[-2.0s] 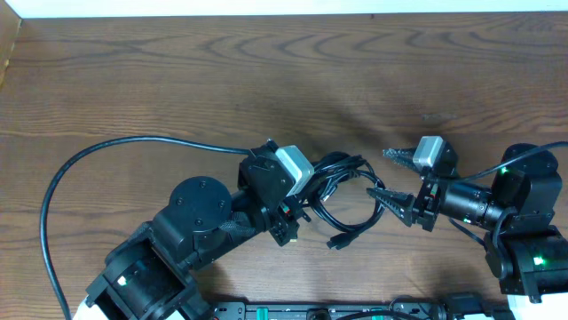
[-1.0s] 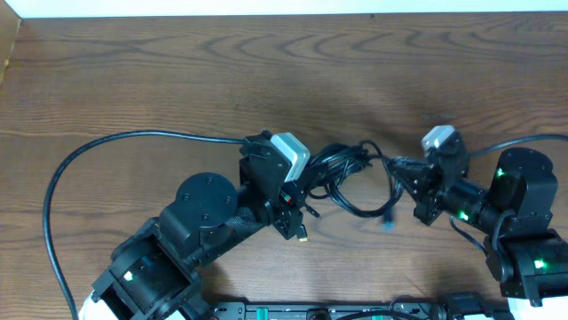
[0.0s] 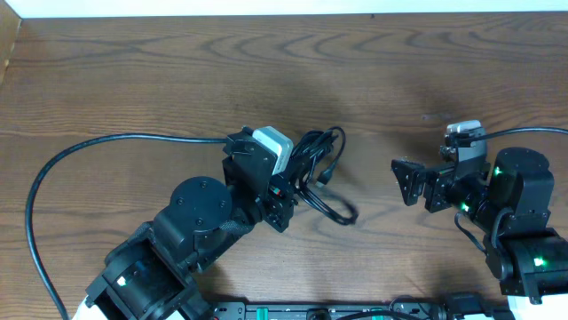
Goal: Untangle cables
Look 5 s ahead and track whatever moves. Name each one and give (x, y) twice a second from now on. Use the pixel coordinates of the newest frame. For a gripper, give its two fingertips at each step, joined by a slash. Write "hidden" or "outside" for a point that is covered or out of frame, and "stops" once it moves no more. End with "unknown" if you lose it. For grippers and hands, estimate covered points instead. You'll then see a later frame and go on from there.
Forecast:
thick black cable: (315, 155) (318, 156) (342, 149) (373, 146) (384, 146) (395, 146) (391, 153) (387, 158) (383, 158) (380, 158) (375, 158)
thin black cable: (324, 197) (330, 197) (351, 197) (371, 191) (379, 192) (387, 192) (383, 199) (381, 205) (383, 209) (384, 213) (379, 213)
robot's left gripper: (312, 154)/(314, 156) (315, 156)/(316, 158) (338, 152)/(340, 153) (370, 148)/(371, 149) (384, 160)/(385, 162) (395, 155)/(396, 157) (397, 154)/(398, 155) (396, 151)/(397, 153) (375, 131)/(377, 133) (388, 145)/(390, 146) (389, 145)/(391, 146)
robot's right gripper: (393, 163)/(437, 151) (377, 175)/(413, 156) (366, 187)/(384, 163) (366, 189)/(378, 166) (368, 186)/(377, 168) (368, 183)/(376, 165) (367, 206)/(369, 177) (372, 227)/(367, 185) (374, 234)/(367, 185) (374, 239)/(367, 180) (376, 244)/(367, 179)

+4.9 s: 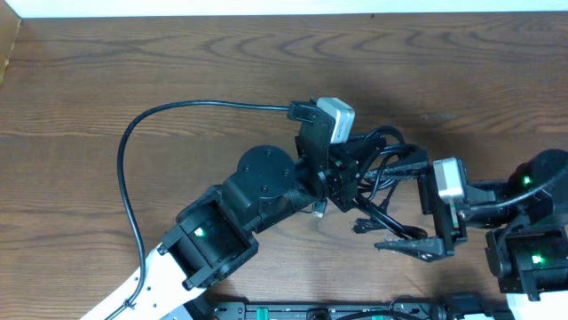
thick black cable: (380, 158) (357, 157) (319, 160) (294, 162) (321, 164) (349, 166) (360, 166) (357, 163) (353, 156) (355, 142) (361, 131)
thin black cable: (384, 214) (359, 206) (335, 193) (320, 185) (341, 199) (363, 212) (375, 222) (377, 226) (371, 221) (369, 213) (370, 210)
robot's left gripper: (391, 145)/(392, 146) (354, 143)/(356, 144) (311, 156)/(313, 156) (298, 137)/(301, 137) (302, 148)/(304, 149) (358, 157)/(359, 159) (381, 171)/(383, 172) (344, 164)/(364, 185) (313, 159)/(340, 180) (308, 163)/(336, 181) (322, 173)/(344, 186)
robot's right gripper: (376, 242)/(367, 178) (375, 247)/(365, 180) (374, 245)/(366, 177) (366, 220)/(368, 159) (358, 178)/(375, 138) (358, 187)/(371, 143) (364, 167)/(365, 162) (365, 165)/(365, 164) (367, 158)/(367, 158) (371, 146)/(371, 146) (375, 133)/(375, 133)

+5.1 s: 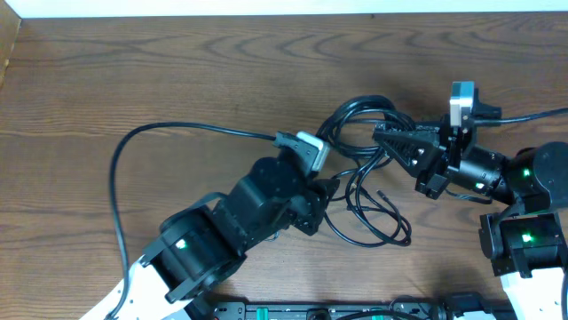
thick black cable: (362, 129) (371, 118) (393, 107) (400, 112) (399, 114) (405, 101) (407, 99) (403, 96) (398, 95) (393, 98) (366, 120)
thin black cable: (370, 210) (373, 207) (376, 194) (386, 197) (385, 201) (382, 200) (382, 201) (379, 202) (373, 203) (373, 201) (349, 206)
robot's left gripper: (328, 176)/(346, 188) (326, 187)/(340, 197) (269, 181)/(286, 188) (264, 155)/(307, 173) (321, 153)/(358, 182) (362, 139)/(395, 146) (391, 132)/(419, 136) (394, 129)/(421, 132) (400, 125)/(411, 125) (400, 122)/(402, 122) (351, 142)/(353, 143)
robot's right gripper: (376, 131)/(376, 131) (390, 119)/(390, 119) (426, 101)/(426, 100) (416, 115)/(416, 115) (415, 117)/(415, 117) (420, 109)/(420, 108) (421, 107)/(421, 107) (414, 107)/(414, 107) (405, 107)/(405, 107) (403, 110)/(403, 110) (382, 153)/(390, 130)

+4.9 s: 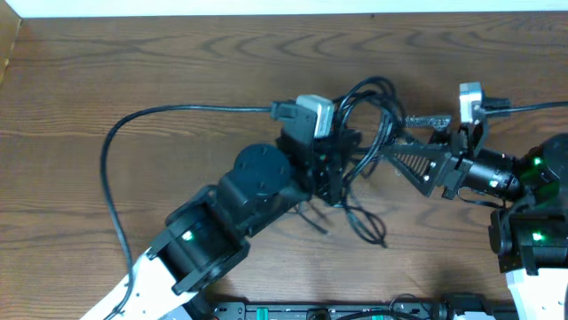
thick black cable: (368, 117) (359, 129) (352, 138) (353, 138) (346, 137) (338, 133) (337, 139) (355, 145) (349, 145) (346, 145) (340, 149)
thin black cable: (350, 204) (345, 212) (342, 218) (341, 220) (339, 216) (338, 206) (330, 219) (343, 223) (339, 218) (345, 210) (334, 216)
robot's left gripper: (365, 138)/(366, 139) (336, 148)/(338, 149) (349, 156)/(351, 157) (352, 155)/(354, 156) (345, 151)/(347, 152) (338, 149)/(340, 149) (338, 154)/(339, 154) (359, 166)/(360, 167) (356, 162)/(358, 164) (354, 160)/(356, 161) (347, 157)/(349, 159)
robot's right gripper: (384, 150)/(391, 127) (375, 159)/(384, 136) (370, 156)/(385, 132) (369, 150)/(369, 149) (370, 151)/(370, 151) (386, 155)/(399, 152) (362, 168)/(378, 144) (363, 159)/(365, 155) (366, 159)/(366, 159) (376, 160)/(398, 157) (362, 172)/(374, 157)

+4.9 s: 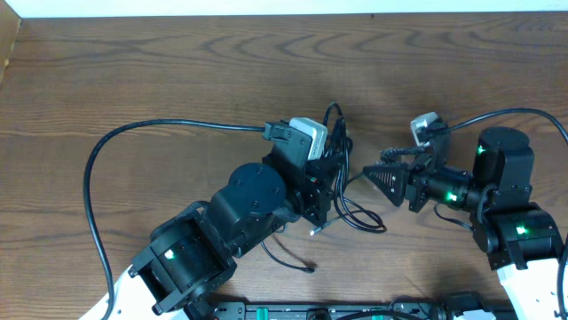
thick black cable: (340, 148) (342, 151) (353, 162) (341, 164) (329, 167) (336, 172) (353, 173) (369, 162) (373, 162) (360, 166) (352, 166)
thin black cable: (334, 216) (335, 217) (348, 228) (336, 225) (324, 223) (330, 225) (340, 227) (352, 216) (358, 218) (343, 231) (332, 236)
robot's left gripper: (349, 159)/(350, 160) (354, 164)/(356, 165) (365, 177)/(367, 178) (357, 168)/(359, 169) (347, 167)/(349, 168) (352, 172)/(354, 173) (373, 173)/(375, 174) (385, 187)/(387, 188) (385, 198)/(387, 199) (379, 185)/(381, 186) (377, 182)/(379, 183)
robot's right gripper: (364, 170)/(379, 157) (359, 171)/(369, 150) (364, 159)/(364, 159) (385, 168)/(385, 168) (374, 168)/(398, 161) (359, 163)/(385, 136) (363, 154)/(393, 131) (372, 139)/(408, 127) (381, 136)/(419, 133) (360, 167)/(387, 147) (359, 153)/(382, 122)

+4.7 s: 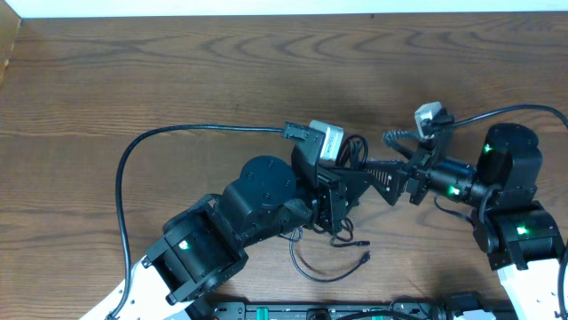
thick black cable: (351, 165) (353, 166) (353, 169) (350, 169) (350, 161) (359, 158) (369, 149) (375, 149) (339, 156) (320, 159) (295, 158)
thin black cable: (332, 236) (332, 236) (330, 234) (324, 228) (321, 224) (328, 221) (342, 207) (355, 204) (346, 201) (338, 205) (313, 214)
robot's left gripper: (377, 182)/(379, 183) (380, 186)/(381, 187) (374, 189)/(375, 191) (345, 164)/(346, 165) (361, 160)/(362, 162) (370, 161)/(371, 162) (379, 147)/(381, 149) (378, 142)/(379, 144) (322, 148)/(324, 150) (288, 144)/(290, 146) (266, 142)/(269, 144)
robot's right gripper: (358, 164)/(382, 137) (360, 146)/(384, 116) (368, 142)/(396, 137) (380, 147)/(406, 146) (373, 154)/(398, 151) (371, 162)/(403, 167) (369, 176)/(403, 178) (371, 187)/(407, 184) (376, 189)/(414, 189) (377, 191)/(415, 191) (358, 199)/(385, 185)

